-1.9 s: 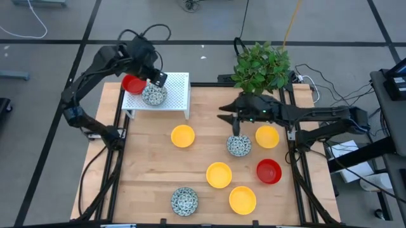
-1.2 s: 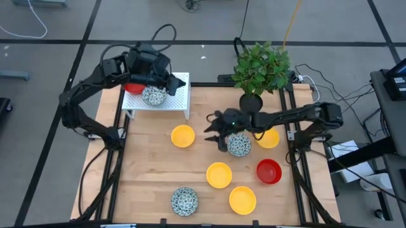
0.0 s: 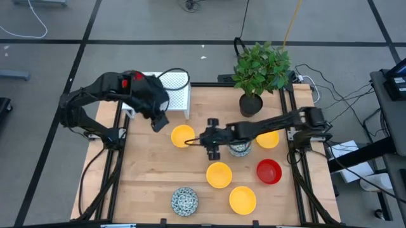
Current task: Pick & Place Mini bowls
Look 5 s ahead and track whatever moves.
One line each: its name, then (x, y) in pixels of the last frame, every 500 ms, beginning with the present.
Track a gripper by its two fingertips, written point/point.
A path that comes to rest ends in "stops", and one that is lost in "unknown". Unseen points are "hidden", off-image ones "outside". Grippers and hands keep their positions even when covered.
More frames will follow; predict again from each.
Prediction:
yellow mini bowl: (183, 136) (183, 136) (183, 136) (184, 135) (186, 128) (182, 101) (178, 74) (174, 76) stops
robot's left gripper: (167, 119)/(169, 122) (174, 133)/(175, 139) (183, 139)/(183, 149) (182, 146)/(182, 150) (193, 140)/(193, 140) (191, 84)/(191, 85) (185, 80)/(186, 80) (179, 83)/(179, 83) (179, 84)/(180, 84) (179, 84)/(180, 85) (180, 78)/(183, 81)
robot's right gripper: (203, 142)/(203, 135) (226, 118)/(229, 111) (246, 110)/(249, 103) (250, 109)/(253, 101) (250, 108)/(253, 101) (249, 106)/(252, 99) (247, 105)/(250, 97) (242, 101)/(245, 93) (237, 99)/(241, 92) stops

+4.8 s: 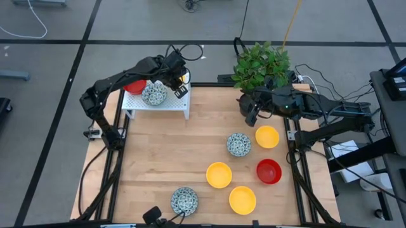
blue patterned mini bowl: (185, 201) (185, 201) (185, 201) (185, 201) (185, 201) (185, 201) (184, 191) (182, 177) (187, 171) (192, 132) (169, 92)
robot's left gripper: (179, 84)/(180, 85) (192, 81)/(195, 86) (190, 129)/(192, 134) (178, 180)/(180, 186) (176, 211)/(174, 219) (179, 206)/(176, 213) (178, 205)/(177, 208) (182, 187)/(182, 188) (191, 177)/(191, 177) (195, 141)/(195, 141) (174, 100)/(174, 100)
robot's right gripper: (237, 99)/(240, 92) (237, 99)/(241, 92) (244, 101)/(247, 93) (245, 101)/(248, 93) (244, 100)/(247, 93) (244, 104)/(247, 96) (243, 111)/(245, 104) (243, 109)/(246, 102) (251, 105)/(254, 98) stops

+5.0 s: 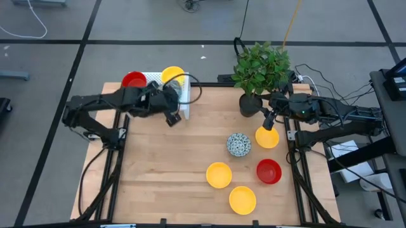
blue patterned mini bowl: (169, 92) (159, 90) (155, 91) stops
robot's left gripper: (174, 100)/(174, 100) (158, 94)/(158, 94) (158, 96)/(158, 97) (158, 97)/(158, 97) (157, 96)/(159, 99) (164, 94)/(171, 100) (196, 98)/(201, 103) (204, 123)/(208, 130) (192, 142)/(196, 150) (196, 160)/(195, 170) (208, 172)/(204, 180)
robot's right gripper: (253, 104)/(256, 97) (253, 104)/(256, 96) (252, 101)/(255, 94) (252, 101)/(255, 94) (252, 101)/(255, 94) (251, 101)/(254, 94) (250, 102)/(253, 94) (253, 112)/(255, 105) (241, 131)/(243, 124) (236, 157)/(237, 150) (237, 161)/(238, 154)

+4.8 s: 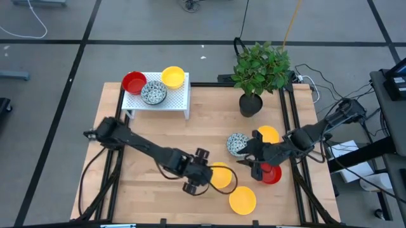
yellow mini bowl: (219, 175) (219, 175) (207, 162) (200, 119) (186, 92) (173, 74) stops
robot's left gripper: (208, 168)/(205, 177) (212, 176)/(207, 183) (200, 172)/(200, 172) (206, 138)/(206, 138) (185, 77)/(185, 77) (180, 78)/(180, 78) (176, 79)/(176, 79) (176, 78)/(178, 80) (182, 72)/(188, 78) (202, 100)/(205, 106) (203, 117)/(205, 123)
robot's right gripper: (237, 161)/(237, 154) (236, 159)/(237, 151) (236, 159)/(237, 151) (236, 150)/(237, 143) (240, 123)/(242, 115) (240, 111)/(243, 104) (241, 105)/(245, 99) (241, 105)/(245, 99) (242, 106)/(246, 100) (248, 122)/(250, 115) (266, 152)/(267, 146)

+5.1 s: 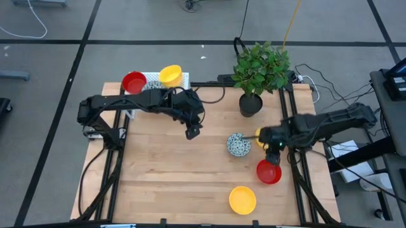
red mini bowl: (269, 171) (269, 171) (268, 171) (255, 166) (242, 161) (224, 156) (204, 151) (199, 151) (195, 149) (197, 147) (198, 149)
blue patterned mini bowl: (239, 144) (239, 144) (239, 144) (237, 142) (236, 139) (235, 137) stops
robot's left gripper: (201, 120)/(203, 126) (191, 131)/(192, 137) (191, 132)/(192, 139) (190, 133)/(192, 139) (186, 132)/(189, 139) (174, 120)/(177, 126) (171, 119)/(174, 125) (172, 122)/(174, 128) (183, 138)/(183, 149) (190, 153)/(186, 165) (194, 156)/(192, 163)
robot's right gripper: (266, 158)/(268, 153) (261, 181)/(263, 175) (260, 184)/(263, 179) (263, 186)/(263, 186) (244, 172)/(244, 172) (211, 163)/(211, 163) (197, 156)/(197, 155) (199, 154)/(201, 148) (220, 143)/(221, 137) (230, 148)/(230, 141) (233, 156)/(232, 148)

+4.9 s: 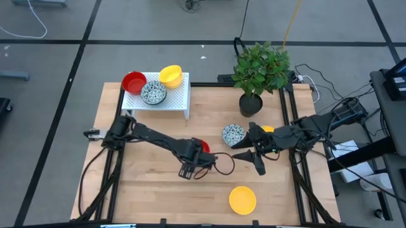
red mini bowl: (198, 149) (199, 148) (195, 145) (180, 108) (152, 82) (135, 77) (133, 80) stops
robot's left gripper: (194, 155)/(191, 164) (195, 159)/(195, 160) (192, 157)/(192, 157) (189, 126)/(189, 126) (158, 86)/(158, 86) (142, 78)/(143, 78) (141, 77)/(142, 78) (143, 80)/(144, 80) (143, 80)/(144, 81) (139, 80)/(145, 82) (159, 81)/(164, 83)
robot's right gripper: (233, 156)/(232, 149) (233, 156)/(233, 149) (233, 156)/(233, 149) (234, 156)/(232, 148) (243, 139)/(242, 131) (243, 139)/(242, 131) (243, 139)/(242, 131) (240, 139)/(240, 131) (239, 139)/(239, 131) (239, 139)/(239, 131) (239, 131)/(240, 124)

